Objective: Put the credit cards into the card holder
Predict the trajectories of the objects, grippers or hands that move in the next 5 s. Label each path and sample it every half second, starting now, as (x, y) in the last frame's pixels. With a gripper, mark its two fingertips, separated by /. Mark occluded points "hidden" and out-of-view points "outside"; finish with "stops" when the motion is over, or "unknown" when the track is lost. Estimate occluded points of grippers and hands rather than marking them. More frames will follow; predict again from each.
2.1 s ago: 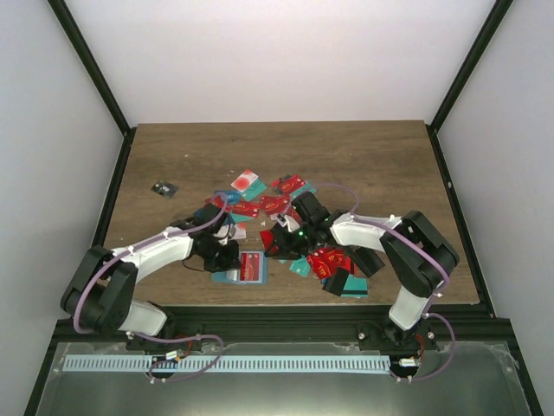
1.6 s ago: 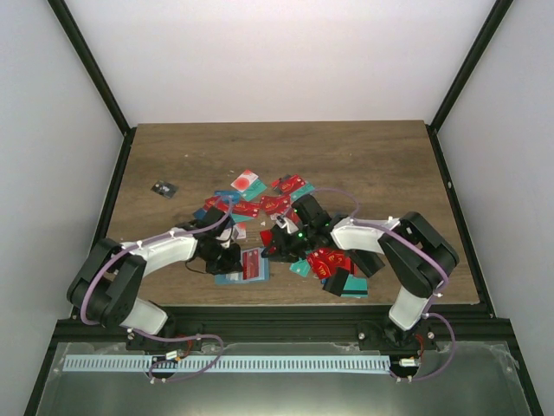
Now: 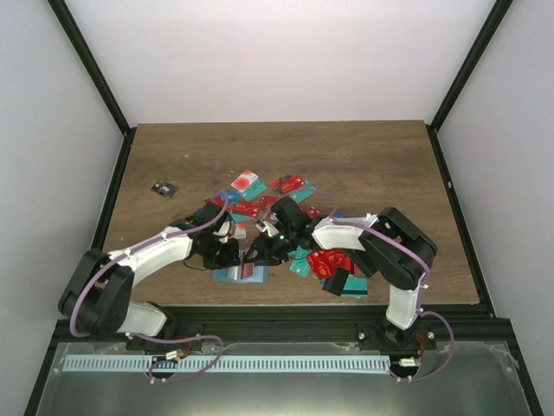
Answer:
robot's left gripper: (239, 263)/(240, 263) (233, 246)/(234, 246) (218, 243)/(219, 243) (216, 264)/(216, 264) (217, 266)/(217, 266) (213, 260)/(214, 259) (206, 232)/(211, 230) (231, 231)/(237, 229) (260, 227)/(265, 226) (275, 217)/(281, 216) (279, 219)/(281, 219)
robot's right gripper: (244, 261)/(252, 264) (241, 260)/(249, 263) (210, 255)/(219, 257) (224, 263)/(234, 265) (225, 262)/(234, 263) (228, 263)/(237, 264) (224, 255)/(233, 256) (267, 228)/(277, 231) (289, 223)/(302, 228) (298, 203)/(311, 211) (300, 203)/(313, 210)

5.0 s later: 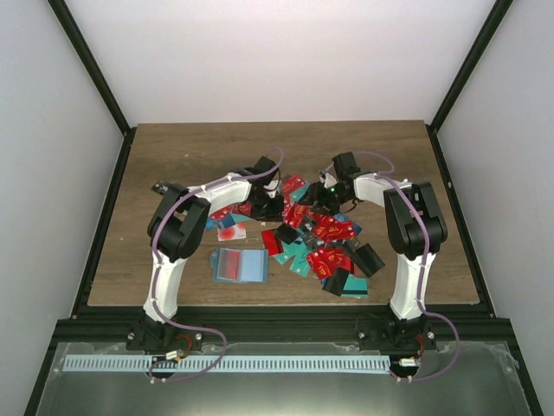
red VIP card: (294, 215) (293, 218) (291, 219) (291, 220) hidden (291, 220) (291, 220) (292, 221) (293, 222) (296, 226) (296, 227)
robot's left gripper: (279, 220)/(280, 219) (279, 220)/(280, 220) (282, 221)/(282, 220) (281, 224)/(282, 224) (297, 236)/(298, 236) (284, 220)/(285, 220) (279, 218)/(280, 218) (283, 220)/(283, 220) (284, 221)/(285, 221) (288, 225)/(289, 224) (287, 227)/(288, 227)
robot's right gripper: (300, 202)/(312, 210) (295, 204)/(305, 211) (292, 207)/(299, 214) (300, 201)/(310, 207) (330, 219)/(345, 226) (319, 221)/(331, 229) (298, 206)/(310, 214) (293, 207)/(304, 215) (290, 209)/(299, 218) (288, 211)/(297, 219) (300, 216)/(312, 223)

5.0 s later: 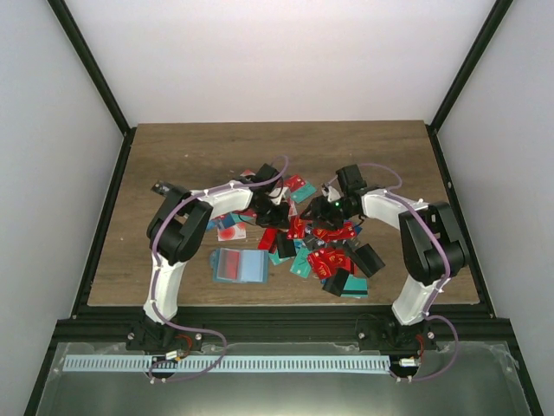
red VIP card: (296, 227) (296, 227) (295, 219) (293, 200) (290, 187) (284, 188) (279, 192) (274, 195) (236, 249) (232, 268) (237, 268)
robot's left gripper: (287, 227)/(288, 227) (288, 227)/(288, 227) (288, 227)/(288, 227) (275, 203)/(281, 203) (249, 189)/(261, 188) (261, 190)/(267, 189) (269, 188)/(271, 188) (269, 190)/(269, 190) (233, 243)/(234, 243) (229, 262)/(229, 262) (236, 263)/(236, 263)
robot's right gripper: (300, 217)/(312, 224) (295, 225)/(306, 232) (298, 228)/(298, 229) (296, 215)/(296, 215) (291, 193)/(291, 193) (290, 193)/(290, 193) (284, 199)/(283, 199) (281, 203)/(281, 203) (274, 242)/(280, 244) (264, 273)/(272, 275) (271, 276)/(280, 277)

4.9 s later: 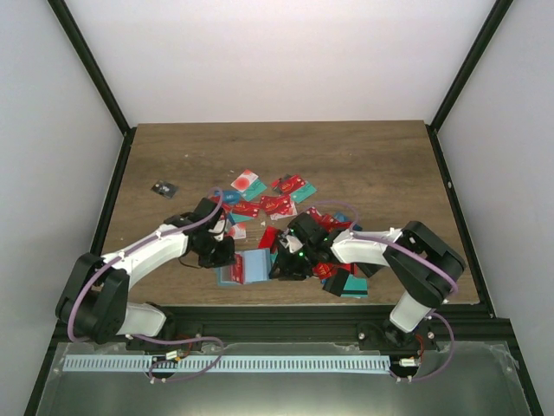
robot's right gripper: (270, 276)/(279, 278) (273, 266)/(282, 268) (270, 267)/(279, 269) (271, 271)/(279, 273) (268, 270)/(276, 273) (268, 271)/(276, 273) (266, 270)/(274, 272) (265, 269)/(273, 271) stops

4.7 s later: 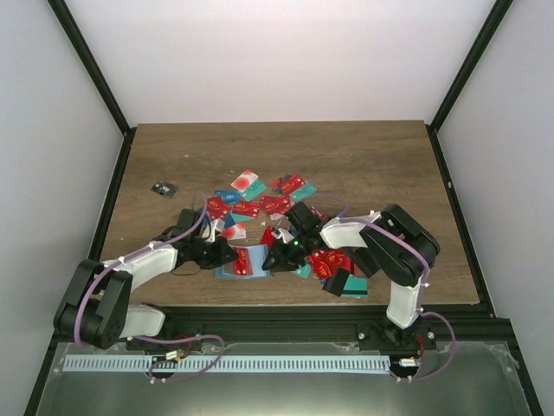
red VIP card: (241, 262) (245, 260) (248, 259) (249, 258) (251, 258) (254, 258) stops
robot's left gripper: (238, 257)/(239, 257) (241, 256)/(242, 256) (244, 255)/(244, 254) (245, 254)/(245, 254) (246, 254)/(247, 254) (251, 253)/(252, 253) (248, 254)/(253, 250) (244, 248)/(250, 245) (247, 254)/(248, 254) stops
robot's right gripper: (264, 268)/(271, 270) (262, 265)/(270, 267) (262, 262)/(269, 263) (270, 251)/(276, 252) (267, 252)/(270, 252) (268, 251)/(271, 251) (270, 248)/(273, 249) (270, 240)/(275, 241) (264, 234)/(269, 236) (265, 245)/(271, 247) (263, 244)/(270, 247)

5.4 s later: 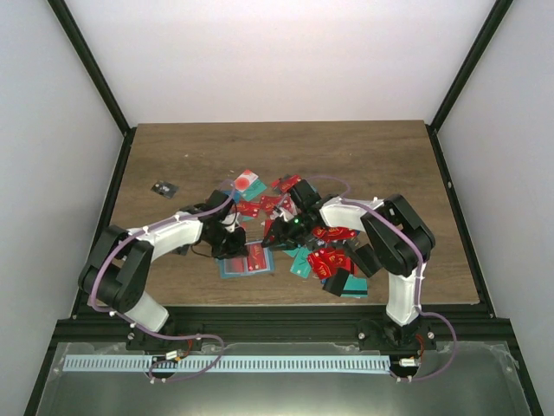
red VIP card: (256, 257) (256, 257) (256, 257) (256, 257) (257, 257) (256, 256) (239, 259) stops
robot's left gripper: (247, 255)/(247, 254) (247, 259)/(247, 259) (247, 259)/(248, 259) (247, 259)/(248, 259) (249, 259)/(249, 259) (249, 248)/(249, 247) (234, 242)/(235, 241) (215, 229)/(218, 228) (246, 228)/(251, 227) (295, 225)/(297, 224) (328, 226)/(330, 226)
robot's right gripper: (263, 245)/(270, 248) (262, 246)/(270, 249) (261, 248)/(268, 252) (259, 251)/(266, 254) (257, 253)/(264, 256) (255, 255)/(262, 258) (235, 253)/(244, 256) (209, 236)/(219, 238) (291, 207)/(303, 213) (347, 201)/(357, 210) (351, 212)/(360, 222)

